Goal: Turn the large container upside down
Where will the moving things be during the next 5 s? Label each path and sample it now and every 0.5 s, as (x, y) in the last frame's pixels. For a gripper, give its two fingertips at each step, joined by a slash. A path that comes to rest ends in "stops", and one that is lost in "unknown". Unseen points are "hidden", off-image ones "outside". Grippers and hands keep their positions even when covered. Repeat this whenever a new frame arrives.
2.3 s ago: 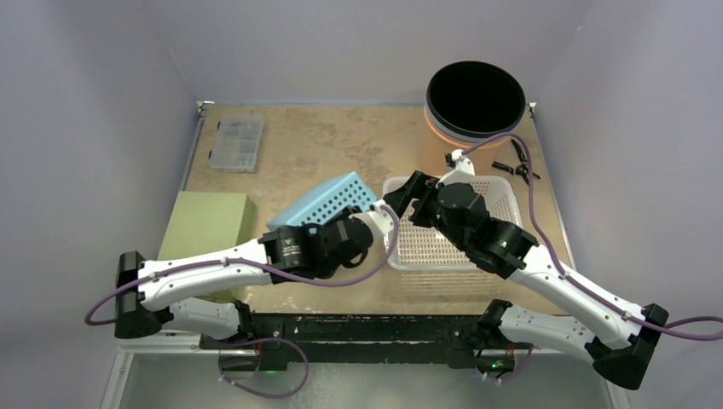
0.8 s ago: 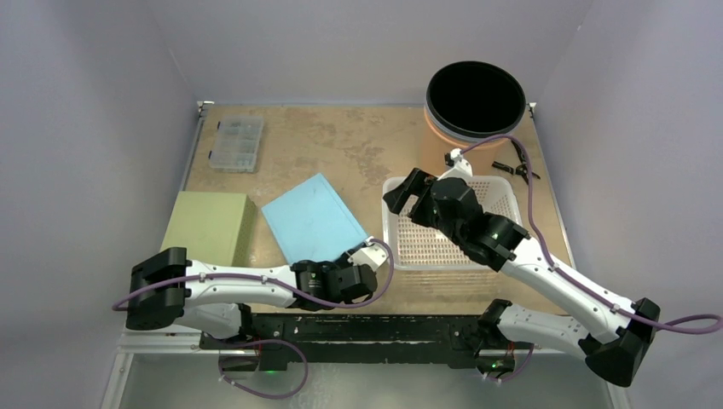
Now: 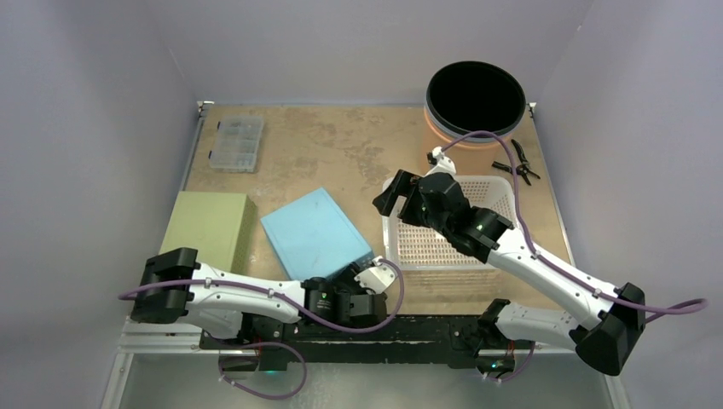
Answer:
blue perforated basket: (316, 240) (319, 246) (323, 251) (320, 255) (320, 256) (320, 256) (320, 256) (320, 255) (327, 242) (327, 223) (319, 202)
large white perforated basket: (453, 225) (453, 225) (453, 225) (453, 225) (474, 225) stops
robot's left gripper: (348, 284)/(363, 300) (347, 285)/(364, 304) (351, 288)/(370, 309) (354, 298)/(371, 321) (356, 290)/(382, 313) (312, 240)/(351, 242) (280, 241)/(315, 231) (261, 242)/(292, 225) (283, 256)/(310, 241) (289, 212)/(314, 199) (272, 187)/(301, 175)
robot's right gripper: (376, 200)/(403, 208) (372, 203)/(400, 210) (365, 208)/(393, 213) (347, 213)/(375, 213) (365, 215)/(395, 217) (363, 218)/(392, 221) (350, 221)/(377, 223) (346, 228)/(371, 227) (346, 240)/(368, 236) (336, 222)/(358, 223) (329, 195)/(355, 193)

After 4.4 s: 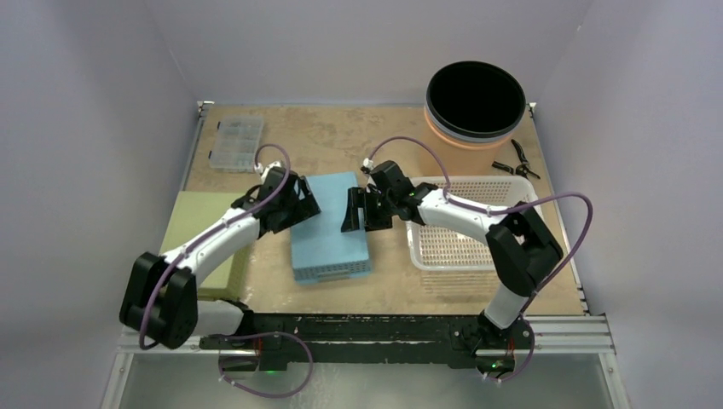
blue perforated basket: (329, 227) (320, 206) (317, 199) (314, 193) (306, 176) (299, 160) (293, 151) (290, 145) stops
robot's left gripper: (292, 223)/(318, 210) (276, 190)/(303, 178) (258, 182)/(290, 175) (242, 195)/(276, 190) (229, 199)/(266, 192) stops
robot's right gripper: (342, 230)/(363, 229) (326, 195)/(351, 193) (339, 222)/(365, 212) (338, 246)/(363, 228) (316, 214)/(342, 198) (308, 196)/(330, 177) (308, 188)/(325, 165) (311, 183)/(323, 157) (314, 185)/(321, 157) (304, 139)/(328, 117) (338, 136)/(367, 131)

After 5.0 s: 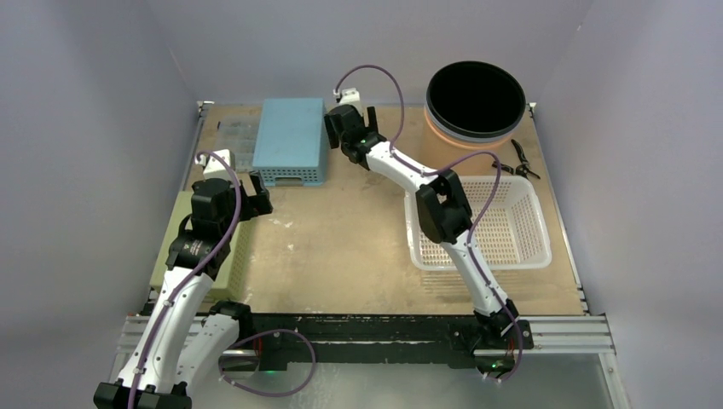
large white perforated basket: (478, 225) (478, 225) (478, 225) (478, 225) (478, 225) (478, 225) (476, 225) (454, 228) (368, 237) (346, 244) (345, 244)
clear compartment box: (236, 145) (233, 145) (230, 145) (224, 145) stops
robot's left gripper: (230, 197)/(267, 191) (230, 198)/(267, 191) (232, 198)/(268, 192) (233, 199)/(269, 193) (232, 198)/(268, 192) (233, 197)/(270, 192) (238, 197)/(274, 193) (241, 198)/(276, 194) (241, 198)/(276, 195) (250, 201)/(284, 199) (279, 208)/(304, 210)
robot's right gripper: (339, 135)/(368, 130) (329, 145)/(354, 134) (319, 137)/(342, 121) (311, 142)/(331, 124) (321, 138)/(344, 119) (358, 161)/(391, 152) (392, 207)/(421, 208) (376, 225)/(384, 224) (318, 283)/(322, 277) (312, 302)/(320, 284) (345, 274)/(374, 261)

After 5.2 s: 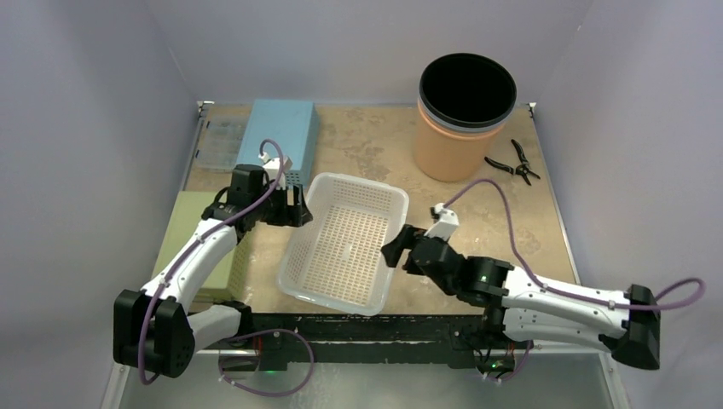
large white perforated basket: (345, 244) (345, 244) (345, 244) (341, 240) (337, 236) (344, 224) (366, 221) (397, 221) (401, 223) (382, 229) (374, 232)
robot's left gripper: (289, 214)/(311, 217) (298, 220)/(315, 223) (300, 220)/(313, 223) (300, 221)/(310, 223) (293, 219)/(311, 223) (278, 206)/(307, 211) (268, 203)/(300, 207) (267, 203)/(299, 207) (267, 203)/(299, 207) (261, 205)/(294, 206) (274, 211)/(304, 207)
robot's right gripper: (382, 249)/(407, 253) (387, 247)/(400, 254) (392, 251)/(396, 258) (385, 253)/(386, 255) (382, 244)/(382, 244) (389, 223)/(389, 223) (399, 203)/(399, 203) (415, 194)/(415, 194) (408, 195)/(408, 195) (377, 204)/(377, 204) (370, 210)/(370, 210)

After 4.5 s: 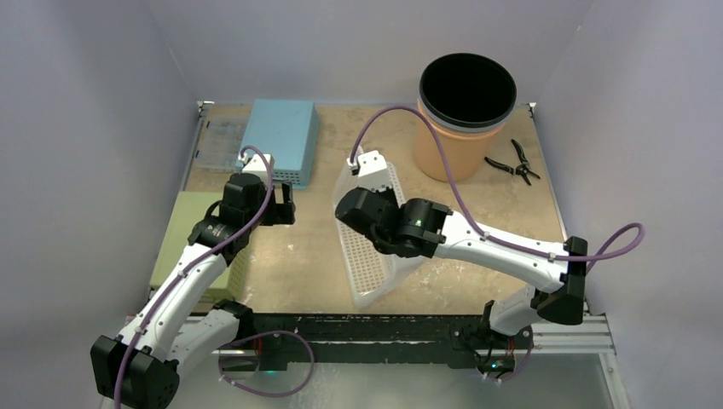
large white perforated basket: (381, 229) (374, 232) (366, 235) (360, 238) (356, 240) (353, 238) (364, 227) (367, 225) (378, 235) (379, 237) (380, 241)
robot's left gripper: (261, 205)/(294, 206) (275, 211)/(305, 208) (312, 184)/(332, 170) (340, 181)/(357, 171) (350, 179)/(352, 177) (354, 180)/(356, 178) (358, 167)/(358, 165) (348, 171)/(347, 169) (347, 187)/(348, 185) (347, 188)/(349, 186) (341, 199)/(345, 195)
robot's right gripper: (376, 204)/(376, 204) (369, 210)/(369, 210) (364, 211)/(364, 211) (361, 209)/(361, 209) (350, 216)/(350, 216) (357, 208)/(369, 204) (396, 193)/(415, 195) (382, 191)/(401, 192) (381, 195)/(404, 197) (393, 203)/(420, 210) (392, 208)/(418, 216)

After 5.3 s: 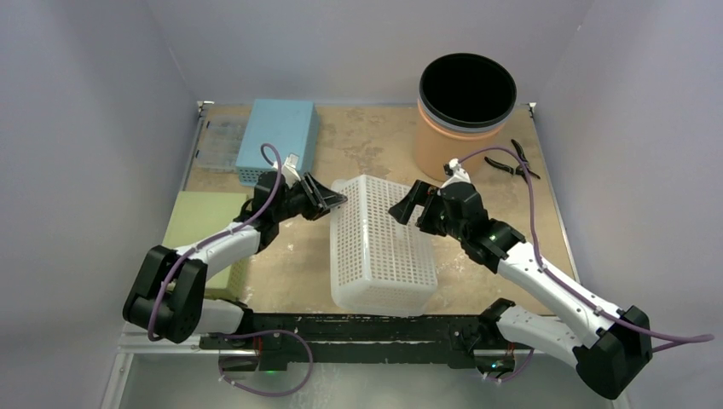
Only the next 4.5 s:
large white perforated basket: (382, 245) (386, 253) (389, 258) (389, 258) (380, 257) (351, 258) (328, 260) (328, 259) (330, 251) (342, 235)
robot's left gripper: (339, 204)/(345, 200) (337, 214)/(343, 209) (330, 230)/(337, 225) (312, 219)/(329, 212) (297, 218)/(321, 211) (284, 211)/(311, 204) (279, 222)/(307, 215) (274, 241)/(303, 230) (285, 247)/(310, 236) (303, 227)/(323, 219)
robot's right gripper: (391, 209)/(418, 218) (398, 212)/(427, 221) (396, 217)/(425, 225) (404, 221)/(433, 230) (401, 247)/(426, 256) (375, 240)/(399, 248) (346, 237)/(371, 242) (366, 261)/(387, 254) (352, 271)/(372, 265) (357, 259)/(381, 258)

